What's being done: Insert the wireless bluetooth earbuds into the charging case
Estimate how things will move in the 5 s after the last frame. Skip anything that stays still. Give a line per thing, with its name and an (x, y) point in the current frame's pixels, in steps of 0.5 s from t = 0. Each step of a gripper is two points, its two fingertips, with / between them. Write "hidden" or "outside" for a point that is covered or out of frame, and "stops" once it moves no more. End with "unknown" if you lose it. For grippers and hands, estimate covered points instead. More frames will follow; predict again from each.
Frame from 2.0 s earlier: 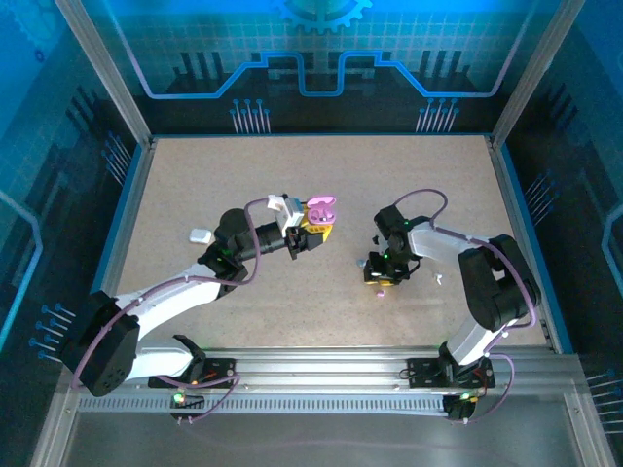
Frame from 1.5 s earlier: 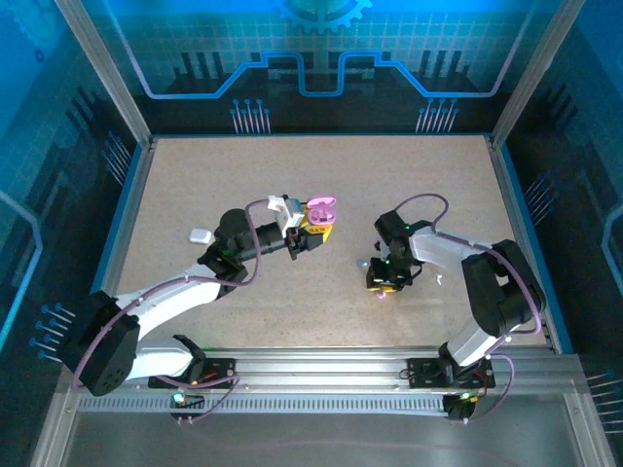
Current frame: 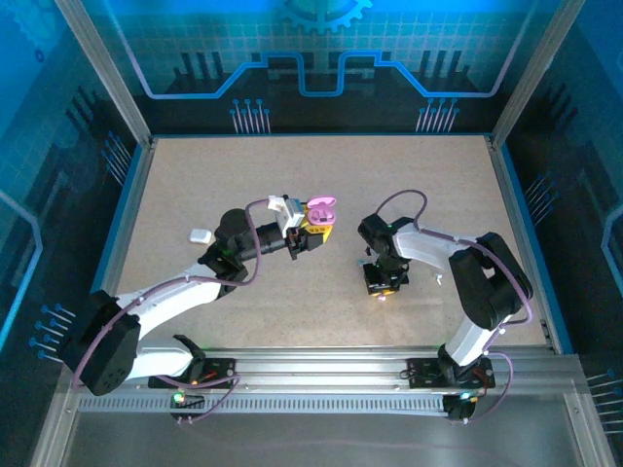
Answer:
pink charging case: (321, 211) (321, 211) (326, 214) (332, 217) (339, 221) (340, 219) (342, 217) stops
pink earbud: (382, 297) (382, 298) (371, 274) (358, 243) (346, 213) (343, 214) (341, 215) (339, 217) (341, 221) stops
robot's left gripper: (324, 212)/(331, 225) (324, 212)/(330, 225) (324, 212)/(330, 224) (326, 215)/(332, 227) (340, 223)/(347, 234) (345, 217)/(353, 228) stops
robot's right gripper: (375, 293)/(383, 292) (377, 293)/(382, 292) (363, 261)/(367, 262) (357, 232)/(359, 234) (350, 211)/(351, 213) (343, 214)/(345, 216) (340, 212)/(343, 214) stops

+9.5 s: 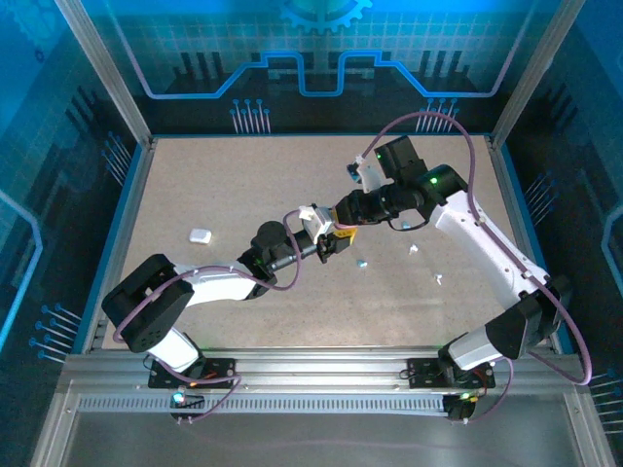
robot's left gripper: (347, 216)/(354, 227) (347, 216)/(354, 227) (348, 216)/(355, 228) (350, 217)/(356, 230) (350, 216)/(356, 230) (348, 214)/(354, 227) (349, 213)/(354, 226) (345, 208)/(355, 228) (307, 199)/(331, 223) (268, 200)/(301, 213) (251, 200)/(284, 208)
robot's right gripper: (336, 218)/(343, 218) (338, 215)/(347, 214) (363, 188)/(377, 187) (348, 188)/(362, 191) (346, 206)/(358, 209) (350, 217)/(357, 223) (348, 215)/(350, 219) (352, 208)/(354, 212) (359, 201)/(362, 205) (340, 212)/(345, 215) (334, 214)/(340, 219)

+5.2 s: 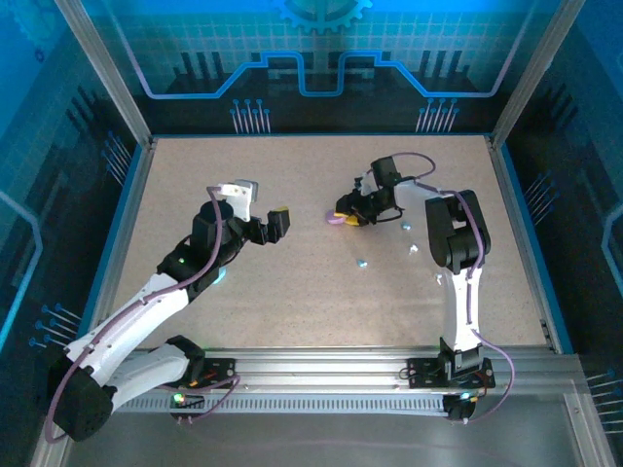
light blue charging case: (216, 273) (216, 273) (216, 273) (216, 273) (216, 273) (218, 274) (221, 274) (225, 274) (229, 274) (234, 274) (271, 253)
robot's left gripper: (250, 201)/(284, 209) (249, 202)/(283, 209) (231, 213)/(261, 211) (195, 255)/(222, 237) (204, 263)/(230, 246) (209, 268)/(231, 254) (211, 275)/(233, 262) (217, 274)/(238, 266) (220, 276)/(238, 269) (223, 276)/(239, 272) (259, 249)/(272, 250)
robot's right gripper: (335, 214)/(342, 220) (337, 214)/(346, 220) (340, 207)/(352, 212) (343, 197)/(356, 201) (343, 209)/(356, 214) (343, 210)/(356, 214) (343, 211)/(356, 215) (343, 212)/(357, 216) (343, 212)/(357, 216) (344, 215)/(358, 219) (356, 212)/(369, 218)

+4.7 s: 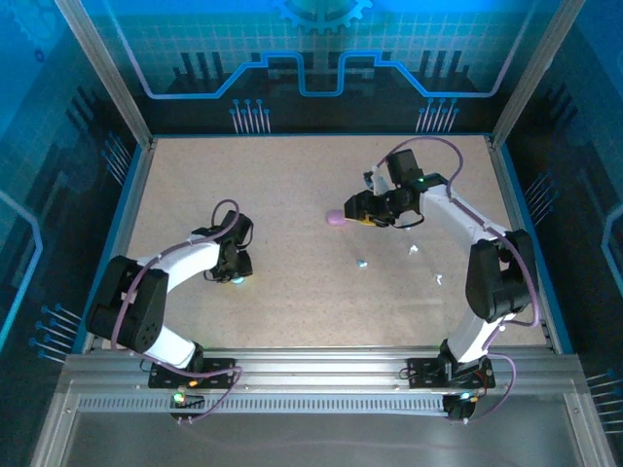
light blue charging case: (237, 273) (294, 239) (329, 232) (331, 232) (332, 228) (333, 218) (335, 206) stops
robot's left gripper: (229, 274)/(243, 271) (290, 238)/(301, 244) (329, 227)/(335, 240) (332, 226)/(337, 241) (331, 225)/(337, 243) (310, 212)/(325, 238) (320, 198)/(334, 222) (330, 200)/(338, 216) (335, 205)/(340, 217) (336, 213)/(341, 225) (322, 203)/(334, 227)
robot's right gripper: (345, 216)/(358, 220) (365, 203)/(376, 209) (356, 211)/(365, 217) (335, 225)/(344, 229) (333, 230)/(336, 231) (343, 209)/(345, 211) (343, 199)/(344, 203) (343, 200)/(343, 204) (345, 201)/(351, 208) (346, 214)/(349, 216) (345, 205)/(346, 209)

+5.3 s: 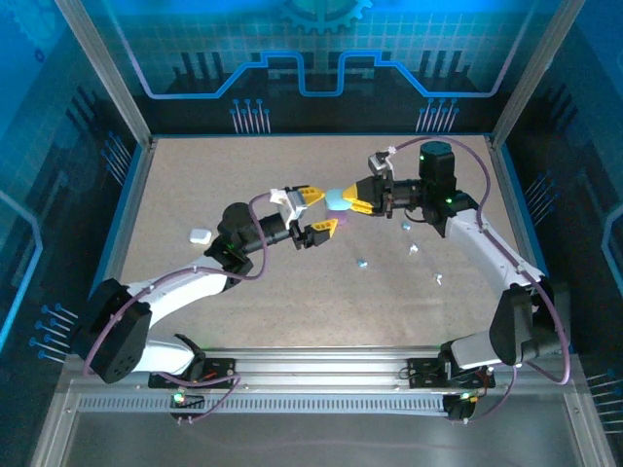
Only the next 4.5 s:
light blue charging case: (339, 199) (337, 199) (338, 201) (339, 203) (340, 205) (339, 206) (339, 207) (340, 210) (343, 216) (344, 219)
robot's left gripper: (324, 195)/(336, 219) (329, 195)/(339, 215) (333, 195)/(339, 211) (334, 198)/(339, 210) (336, 203)/(341, 215) (336, 204)/(341, 215) (335, 206)/(340, 216) (337, 213)/(341, 223) (341, 219)/(344, 230) (343, 222)/(345, 233)
robot's right gripper: (345, 197)/(345, 201) (343, 197)/(343, 201) (342, 198)/(342, 202) (342, 198)/(343, 203) (352, 195)/(361, 198) (350, 216)/(362, 210) (349, 214)/(362, 208) (349, 201)/(363, 195) (346, 209)/(352, 200) (348, 214)/(349, 210)

